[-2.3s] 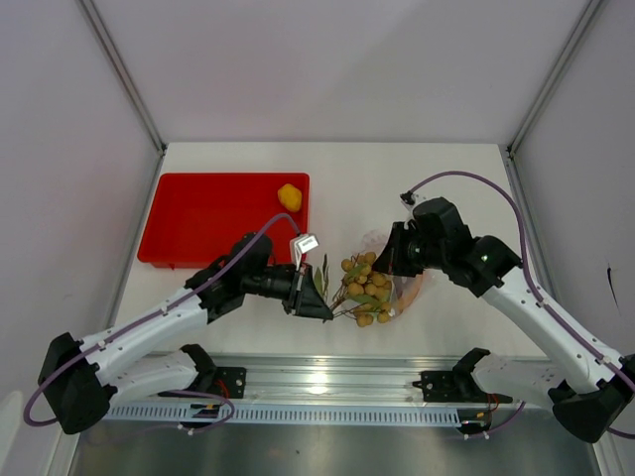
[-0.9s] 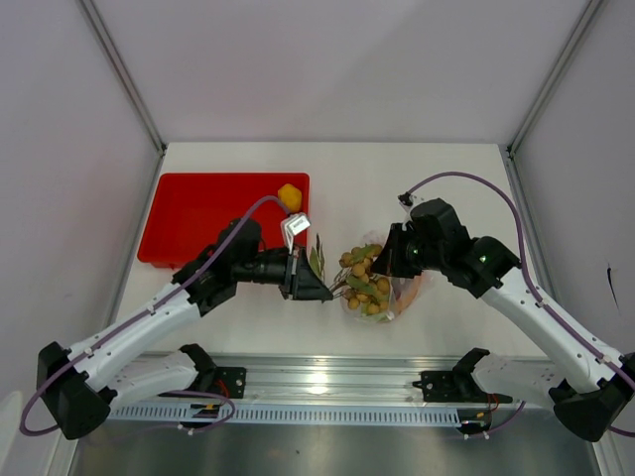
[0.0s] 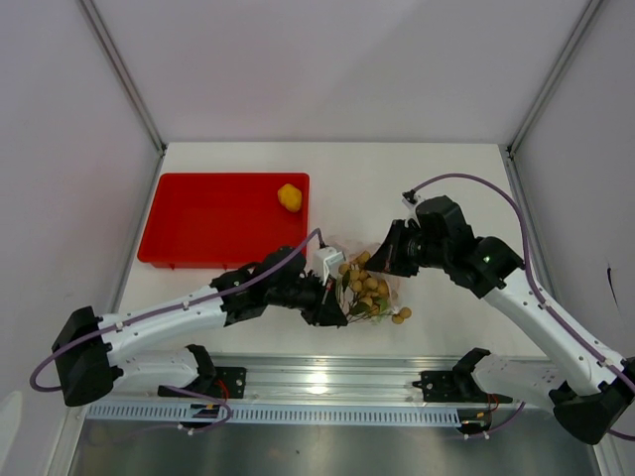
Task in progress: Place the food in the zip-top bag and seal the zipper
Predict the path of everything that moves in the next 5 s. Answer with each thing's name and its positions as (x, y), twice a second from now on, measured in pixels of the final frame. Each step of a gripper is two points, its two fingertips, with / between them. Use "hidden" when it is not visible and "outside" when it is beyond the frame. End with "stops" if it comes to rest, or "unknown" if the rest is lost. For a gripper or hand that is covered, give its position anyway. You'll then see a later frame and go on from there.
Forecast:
longan bunch with green leaves: (369, 292) (371, 294) (367, 294) (361, 292) (358, 287) (314, 252) (270, 220) (242, 218) (242, 226) stops
clear zip-top bag with food: (361, 278) (366, 278) (370, 276) (374, 275) stops
robot's left gripper: (346, 322)/(346, 322) (343, 325)/(343, 325) (338, 323)/(338, 323) (333, 319)/(333, 319) (327, 321)/(327, 321) (286, 292)/(286, 292) (265, 251)/(265, 251) (248, 228)/(248, 228) (253, 246)/(268, 233) (243, 230)/(274, 213) (228, 227)/(262, 232)
robot's right gripper: (366, 266)/(366, 266) (378, 267)/(378, 267) (381, 269)/(381, 269) (376, 265)/(376, 265) (376, 267)/(376, 267) (390, 270)/(390, 270) (395, 271)/(395, 271) (395, 272)/(395, 272) (394, 272)/(394, 272) (391, 274)/(391, 274) (386, 276)/(386, 276)

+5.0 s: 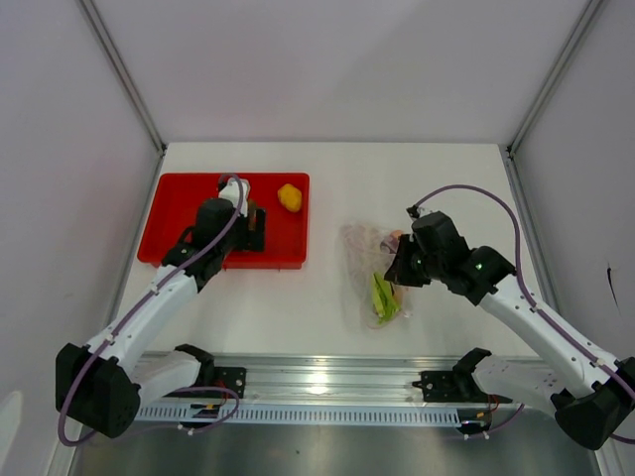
longan bunch with green leaves: (240, 224) (238, 224) (240, 222) (241, 222) (240, 223) (238, 217) (248, 210) (298, 262) (336, 315) (357, 329) (365, 333)
clear zip-top bag with food: (377, 274) (375, 274) (375, 274) (375, 274) (375, 274) (375, 272) (374, 266) (376, 259) (377, 257) (374, 266) (373, 274)
robot's left gripper: (228, 227)/(262, 232) (224, 223)/(247, 237) (221, 220)/(238, 233) (227, 211)/(242, 222) (237, 217)/(237, 217) (230, 216)/(230, 216) (225, 194)/(225, 194) (280, 254)/(280, 254) (320, 310)/(320, 310) (344, 324)/(344, 324) (357, 334)/(357, 334)
robot's right gripper: (386, 276)/(386, 276) (382, 277)/(382, 277) (376, 281)/(376, 281) (375, 280)/(375, 280) (375, 279)/(375, 279) (375, 276)/(375, 276) (374, 265)/(374, 265) (371, 254)/(371, 254) (370, 248)/(370, 248) (369, 252)/(369, 252) (369, 263)/(369, 263)

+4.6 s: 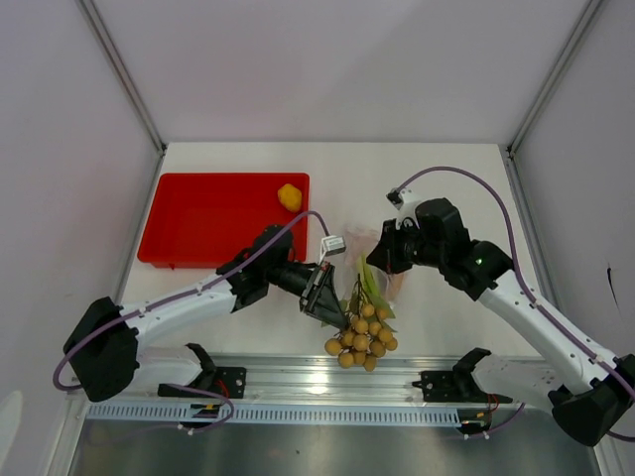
longan bunch with green leaves: (362, 329) (366, 335) (367, 334) (364, 316) (368, 301) (363, 297) (359, 293) (350, 288) (352, 292) (354, 295) (357, 298)
clear zip-top bag with food: (373, 270) (373, 276) (372, 280) (368, 280) (364, 288) (354, 293) (350, 284) (358, 291) (352, 289) stops
robot's left gripper: (348, 328)/(348, 328) (359, 334)/(359, 334) (361, 325)/(361, 325) (358, 317)/(358, 317) (355, 306)/(355, 306) (346, 287)/(346, 287) (339, 284)/(339, 284) (329, 282)/(329, 282) (329, 279)/(339, 299) (312, 278)/(323, 305) (311, 254)/(325, 284)
robot's right gripper: (368, 259)/(368, 259) (372, 263)/(372, 263) (374, 265)/(374, 265) (369, 270)/(369, 270) (360, 263)/(360, 263) (353, 265)/(353, 265) (353, 259)/(353, 259) (354, 259)/(354, 259) (354, 258)/(354, 258) (354, 260)/(354, 260) (356, 264)/(356, 264)

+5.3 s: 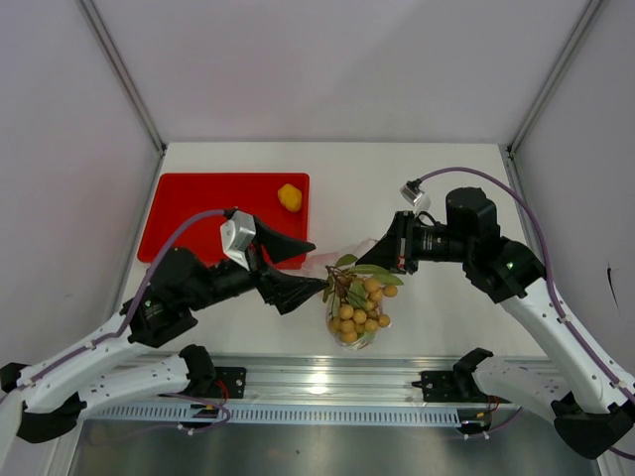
longan bunch with green leaves: (359, 300) (359, 300) (356, 305) (349, 303) (348, 297) (352, 292) (356, 288) (363, 291) (368, 293) (361, 289) (364, 286)
clear zip-top bag with food: (350, 292) (350, 292) (353, 292) (351, 292) (346, 286) (343, 279) (340, 274) (339, 275) (337, 276) (339, 278) (343, 272)
robot's left gripper: (317, 247)/(330, 280) (339, 250)/(348, 284) (340, 266)/(340, 266) (332, 272)/(332, 272) (334, 277)/(334, 277) (351, 274)/(351, 274) (339, 257)/(339, 257) (360, 289)/(360, 289) (363, 285)/(363, 285) (348, 277)/(348, 277) (357, 295)/(357, 295)
robot's right gripper: (356, 264)/(356, 264) (356, 264)/(356, 264) (356, 264)/(356, 264) (357, 262)/(357, 262) (351, 263)/(351, 263) (350, 258)/(350, 258) (351, 256)/(351, 256) stops

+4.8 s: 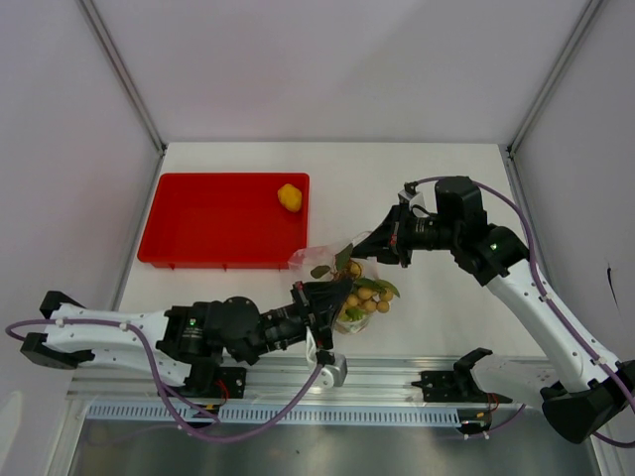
longan bunch with green leaves: (359, 288) (374, 283) (379, 282) (380, 285) (380, 288) (376, 297) (369, 305) (364, 310) (370, 305) stops
clear zip-top bag with food: (340, 279) (346, 259) (345, 257) (344, 257) (344, 261) (356, 277) (363, 293) (365, 301) (366, 292) stops
robot's left gripper: (353, 283)/(353, 283) (371, 309)/(371, 309) (381, 294)/(381, 296) (383, 295)/(383, 295) (382, 294)/(382, 294) (371, 262)/(373, 283) (326, 232)/(349, 280) (291, 242)/(319, 280) (315, 298)/(335, 318) (335, 319)/(347, 327) (334, 313)/(346, 321)
robot's right gripper: (350, 253)/(350, 253) (350, 250)/(350, 250) (353, 256)/(353, 256) (357, 259)/(357, 259) (357, 259)/(357, 259) (357, 259)/(357, 259) (363, 267)/(363, 267) (367, 271)/(367, 271) (371, 265)/(371, 265) stops

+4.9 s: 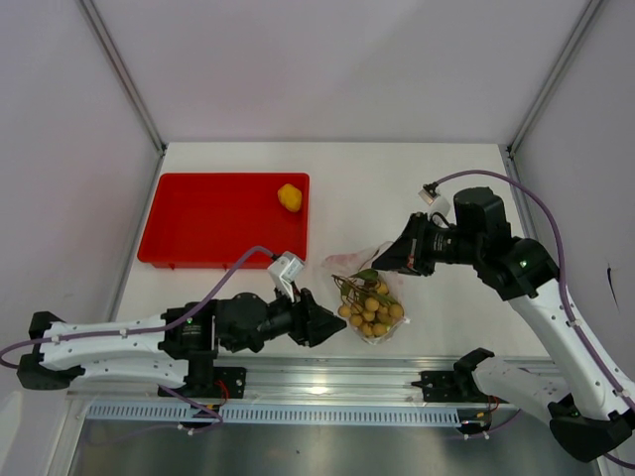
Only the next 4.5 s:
longan bunch with green leaves: (369, 305) (370, 305) (373, 304) (377, 305) (376, 305) (372, 304) (367, 302) (364, 289) stops
clear zip-top bag with food: (368, 292) (369, 291) (371, 290) (374, 290) (373, 290) (368, 289) (364, 289) (379, 281) (371, 281) (377, 280)
robot's left gripper: (334, 313)/(345, 321) (338, 314)/(348, 320) (350, 312)/(354, 314) (357, 317)/(358, 317) (351, 311)/(363, 316) (358, 311)/(358, 311) (345, 315)/(360, 322) (340, 317)/(350, 319) (339, 317)/(352, 317) (337, 308)/(344, 309)
robot's right gripper: (373, 264)/(373, 264) (373, 265)/(373, 265) (369, 269)/(369, 269) (368, 268)/(368, 268) (367, 269)/(367, 269) (365, 267)/(365, 267) (368, 263)/(368, 263) (377, 251)/(377, 251) stops

